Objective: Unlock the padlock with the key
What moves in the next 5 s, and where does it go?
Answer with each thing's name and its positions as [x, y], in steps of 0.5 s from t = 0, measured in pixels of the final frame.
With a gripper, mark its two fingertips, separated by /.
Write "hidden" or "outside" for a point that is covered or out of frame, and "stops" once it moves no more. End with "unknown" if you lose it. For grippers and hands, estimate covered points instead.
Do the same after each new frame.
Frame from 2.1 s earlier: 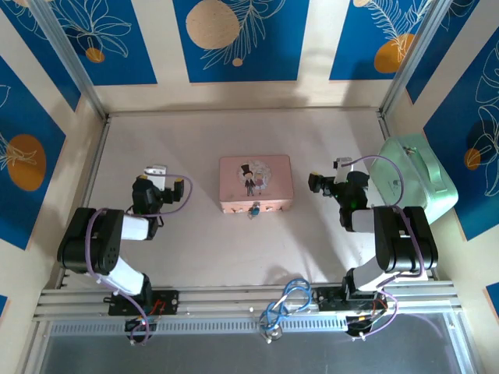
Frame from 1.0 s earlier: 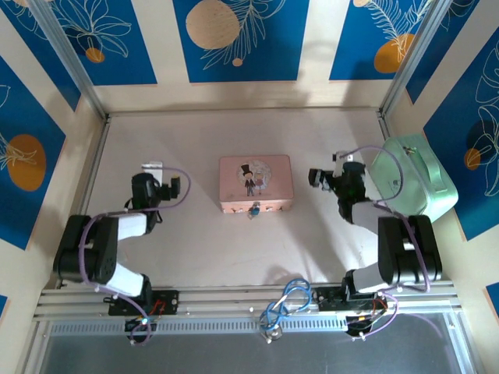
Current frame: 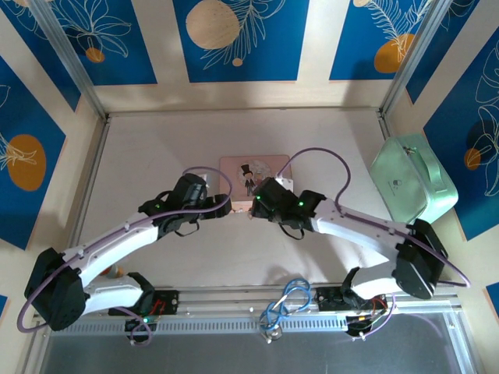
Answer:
robot's left gripper: [208, 206]/[227, 203] [220, 213]/[234, 207] [224, 210]/[236, 204] [227, 212]/[237, 206] [228, 212]/[237, 206] [228, 213]/[237, 208] [228, 213]/[237, 207] [226, 216]/[236, 209] [223, 222]/[230, 216] [237, 222]/[242, 218] [244, 222]/[248, 220]
robot's right gripper: [261, 206]/[281, 209] [254, 209]/[271, 212] [251, 210]/[265, 212] [250, 210]/[264, 212] [250, 210]/[262, 211] [252, 208]/[261, 209] stops

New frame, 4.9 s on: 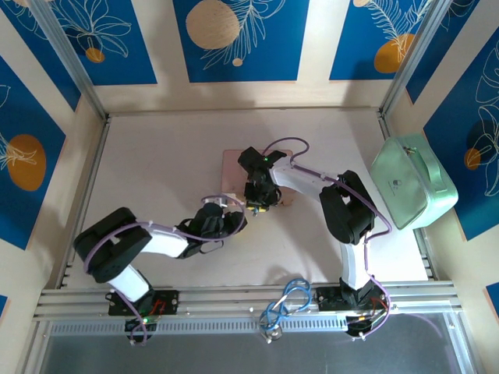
robot's left gripper: [241, 221]/[246, 219] [250, 217]/[254, 216] [255, 214]/[256, 213] [257, 213]/[257, 213] [259, 212]/[259, 212] [258, 212]/[258, 212] [258, 212]/[258, 212] [258, 212]/[258, 212] [254, 213]/[257, 211] [251, 214]/[254, 213] [254, 211]/[256, 211]
robot's right gripper: [255, 208]/[260, 209] [254, 207]/[260, 208] [254, 206]/[260, 207] [250, 205]/[266, 210] [255, 201]/[268, 207] [257, 200]/[270, 206] [255, 200]/[266, 204] [257, 203]/[263, 204] stops

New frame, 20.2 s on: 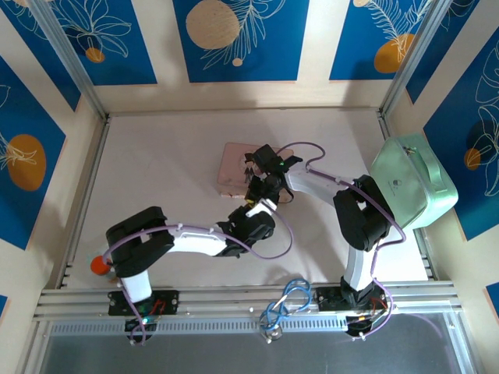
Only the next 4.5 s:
pink tin box: [256, 174] [254, 177] [251, 178] [249, 179] [247, 181] [246, 182] [250, 178] [254, 174] [257, 171] [257, 171]
small blue padlock: hidden hidden hidden hidden hidden [241, 212] hidden hidden hidden [257, 196]
robot's left gripper: [252, 208]/[252, 208] [249, 211]/[249, 211] [249, 213]/[249, 213] [232, 196]/[251, 214] [197, 194]/[214, 191] [216, 219]/[225, 214] [227, 207]/[236, 201] [213, 188]/[227, 182] [210, 188]/[224, 182] [219, 185]/[231, 179]
robot's right gripper: [250, 203]/[254, 205] [249, 207]/[253, 209] [248, 208]/[252, 210] [240, 208]/[244, 210] [238, 215]/[242, 216] [243, 206]/[248, 208] [254, 201]/[259, 203] [255, 203]/[270, 205] [267, 205]/[282, 206] [261, 203]/[273, 205]

